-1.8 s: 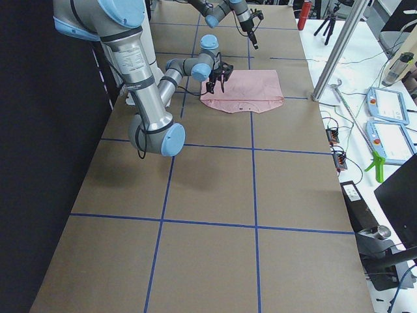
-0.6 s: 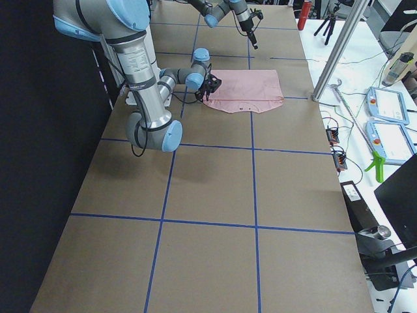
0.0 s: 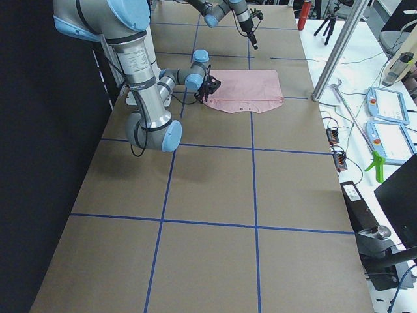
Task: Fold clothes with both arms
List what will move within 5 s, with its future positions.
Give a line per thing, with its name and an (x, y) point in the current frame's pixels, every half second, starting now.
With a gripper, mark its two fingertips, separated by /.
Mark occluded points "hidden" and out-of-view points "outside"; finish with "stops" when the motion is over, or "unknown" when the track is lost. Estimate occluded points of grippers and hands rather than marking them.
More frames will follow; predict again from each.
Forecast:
pink shirt: (242, 90) (243, 90) (243, 90) (243, 90) (242, 90) (242, 91) (242, 91) (242, 91) (239, 91) (235, 93) (232, 94)
robot's left gripper: (254, 48)/(256, 51) (254, 48)/(256, 51) (252, 49)/(254, 52) (228, 61)/(231, 64) (204, 70)/(208, 73) (198, 72)/(203, 75) (195, 74)/(200, 77) (196, 75)/(198, 77) (197, 76)/(197, 76) (196, 73)/(196, 73) (192, 60)/(192, 60)
robot's right gripper: (207, 98)/(202, 103) (205, 100)/(203, 102) (205, 99)/(205, 99) (204, 97)/(204, 97) (203, 96)/(203, 96) (203, 96)/(202, 96) (203, 96)/(202, 96) (203, 96)/(202, 96) (203, 97)/(202, 98) (202, 95)/(201, 96) (191, 86)/(191, 86)

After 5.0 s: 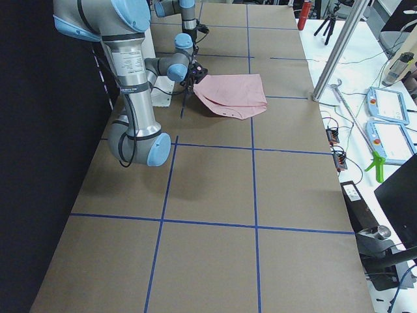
pink shirt: (231, 94) (234, 96) (236, 96) (240, 96) (244, 96) (248, 95) stops
robot's left gripper: (192, 61)/(192, 61) (206, 56)/(206, 56) (226, 60)/(227, 60) (237, 64)/(237, 64) (256, 69)/(256, 69) (267, 62)/(268, 65) (263, 55)/(264, 58) (258, 26)/(257, 28) outside/(251, 2) outside outside
robot's right gripper: (192, 87)/(191, 88) (212, 81)/(211, 81) (236, 84)/(236, 85) (245, 89)/(245, 90) (257, 98)/(257, 98) (275, 99)/(270, 105) (286, 103)/(279, 115) (295, 141)/(292, 159) (284, 169)/(285, 190) (268, 177)/(269, 199) (261, 184)/(261, 206)

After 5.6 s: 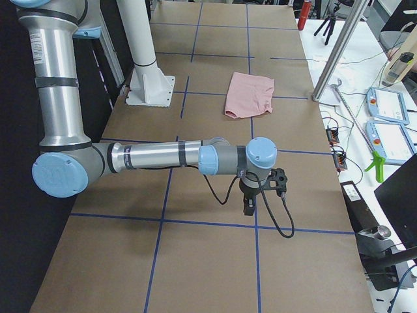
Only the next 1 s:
robot's right gripper: (245, 188)/(246, 211) (237, 191)/(238, 213) (233, 193)/(233, 215)

